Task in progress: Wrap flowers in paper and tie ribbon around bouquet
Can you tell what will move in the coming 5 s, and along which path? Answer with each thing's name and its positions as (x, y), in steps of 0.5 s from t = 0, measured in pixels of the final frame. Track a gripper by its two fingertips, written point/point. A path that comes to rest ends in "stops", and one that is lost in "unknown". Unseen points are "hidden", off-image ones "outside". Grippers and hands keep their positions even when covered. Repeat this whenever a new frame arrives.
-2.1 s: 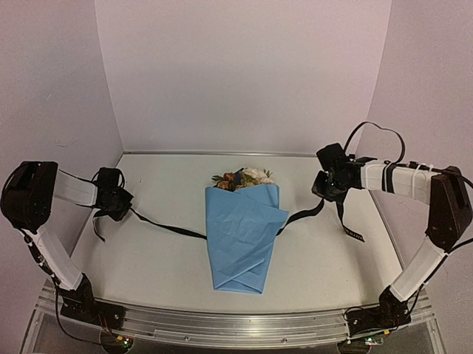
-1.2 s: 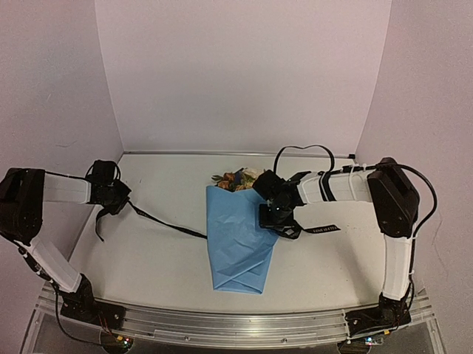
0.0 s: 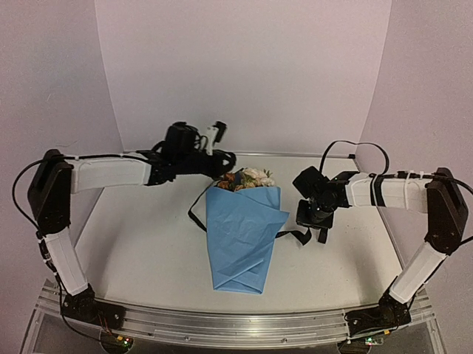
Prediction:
black printed ribbon: (259, 227) (281, 226) (281, 226) (271, 229) (263, 231) (256, 233) (256, 234) (256, 235) stops
left gripper: (222, 174)/(225, 172) (268, 227)/(270, 225) (285, 215)/(286, 212) (297, 237)/(299, 234) (250, 207)/(251, 204) (209, 183)/(209, 181) (206, 199)/(206, 197) (204, 207)/(204, 205) (205, 208)/(205, 206) (207, 216)/(208, 214) (214, 221)/(215, 219)
right gripper: (313, 227)/(316, 228) (322, 232)/(325, 233) (316, 221)/(319, 222) (305, 198)/(308, 199) (271, 211)/(273, 213) (244, 222)/(246, 224) (263, 215)/(266, 216) (270, 213)/(273, 213) (268, 214)/(271, 215) (263, 213)/(266, 214) (239, 208)/(241, 210)

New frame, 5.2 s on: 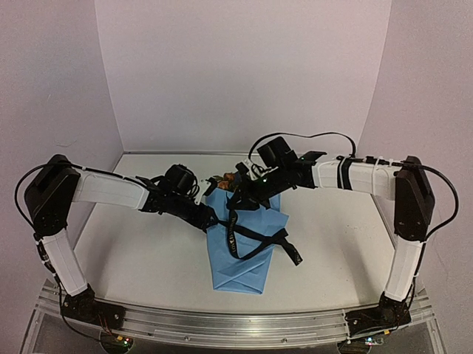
left gripper: (217, 223)/(218, 221) (219, 224)/(220, 221) (217, 222)/(217, 219) (217, 221)/(217, 218) (218, 219)/(219, 217) (218, 221)/(219, 218) (216, 224)/(218, 221) (214, 219)/(215, 216) (210, 207)/(210, 204) (210, 210)/(214, 206) (211, 216)/(219, 210)
right gripper: (228, 206)/(229, 208) (227, 217)/(229, 219) (226, 230)/(228, 232) (225, 229)/(227, 231) (225, 220)/(227, 223) (224, 217)/(226, 219) (221, 217)/(223, 220) (227, 217)/(230, 220) (237, 215)/(243, 219) (242, 217)/(248, 222) (246, 219)/(253, 225)

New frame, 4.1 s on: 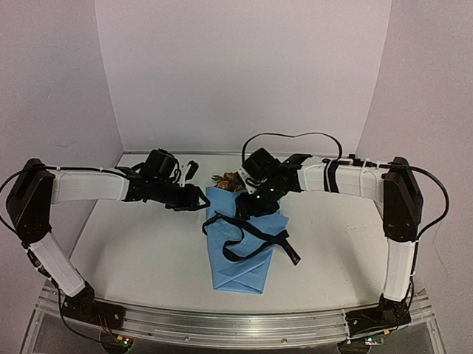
left gripper: (209, 205)/(210, 203) (210, 211)/(215, 207) (211, 218)/(220, 211) (213, 220)/(222, 213) (216, 218)/(221, 214) (214, 212)/(217, 209) (211, 206)/(214, 203) (211, 204)/(213, 202) (211, 200)/(214, 198) (216, 198)/(218, 195) (219, 196)/(221, 194)
right gripper: (239, 215)/(245, 219) (243, 217)/(249, 222) (247, 220)/(254, 226) (253, 222)/(261, 229) (263, 225)/(274, 233) (270, 232)/(282, 243) (277, 240)/(288, 254) (280, 240)/(289, 251) (282, 240)/(289, 250) (254, 218)/(264, 227) (238, 211)/(248, 221)

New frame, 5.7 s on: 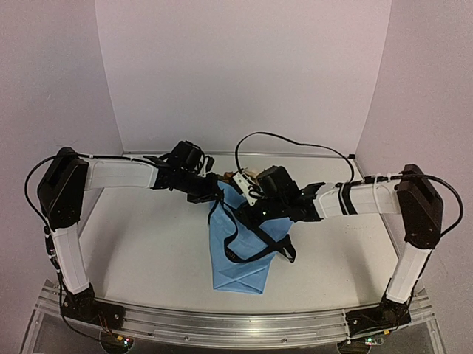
black printed ribbon: (250, 232) (250, 232) (250, 233) (247, 231) (244, 230) (241, 228) (239, 226) (237, 225) (236, 223) (238, 221) (240, 220)
left gripper: (221, 198)/(223, 195) (216, 198)/(218, 195) (207, 198)/(209, 195) (196, 195)/(199, 192) (185, 194)/(188, 192) (177, 190)/(180, 188) (167, 187)/(169, 185) stops
right gripper: (236, 214)/(249, 229) (239, 215)/(252, 231) (242, 217)/(254, 234) (255, 215)/(265, 231) (278, 218)/(285, 231) (296, 236)/(300, 245) (292, 242)/(298, 251) (284, 239)/(289, 249) (277, 235)/(280, 246) (282, 223)/(286, 237) (285, 215)/(289, 226)

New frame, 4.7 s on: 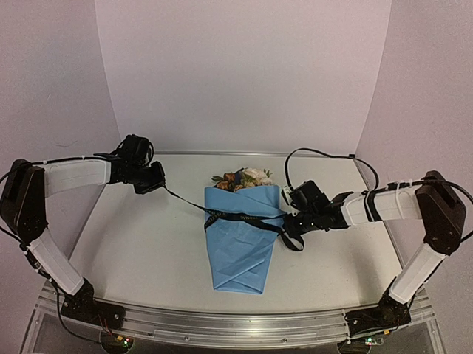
black printed ribbon: (239, 220) (241, 221) (242, 222) (242, 223) (241, 224) (241, 224) (240, 225) stops
left gripper: (163, 186)/(165, 184) (164, 189)/(167, 187) (166, 192)/(168, 190) (168, 193)/(170, 191) (170, 194)/(172, 192) (170, 194)/(172, 192) (170, 194)/(172, 192) (167, 195)/(170, 193) (163, 196)/(165, 194) (157, 199)/(159, 197) (144, 204)/(147, 202)
right gripper: (285, 218)/(288, 233) (285, 213)/(290, 222) (286, 208)/(291, 210) (285, 215)/(292, 218) (284, 224)/(294, 228) (278, 227)/(288, 231) (280, 233)/(287, 236) (285, 234)/(290, 236) (292, 231)/(295, 232) (303, 226)/(306, 228) (326, 223)/(329, 225)

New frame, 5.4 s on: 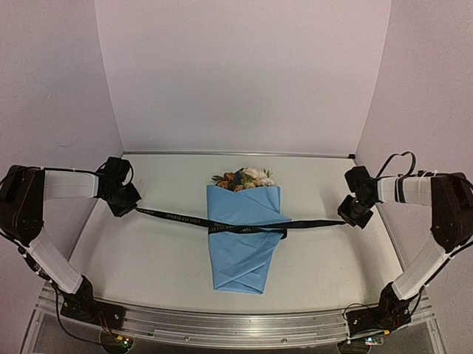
black printed ribbon: (238, 227) (235, 227) (233, 226) (231, 224) (228, 222) (225, 220) (224, 222) (223, 225) (222, 227) (217, 224) (207, 218)
left gripper: (135, 208)/(137, 206) (130, 210)/(132, 208) (128, 211)/(131, 208) (130, 212)/(134, 207) (158, 194)/(161, 190) (200, 170)/(200, 167) (213, 174)/(213, 169) (225, 177)/(225, 172) (234, 178)/(235, 173) (219, 164)/(220, 160) (186, 136)/(186, 133)
right gripper: (344, 221)/(347, 223) (342, 224)/(345, 226) (323, 214)/(326, 217) (279, 186)/(281, 189) (253, 165)/(255, 168) (237, 149)/(238, 152) (237, 162)/(238, 165) (237, 175)/(238, 179) (238, 184)/(240, 191) (246, 196)/(253, 207) (256, 218)/(274, 226)

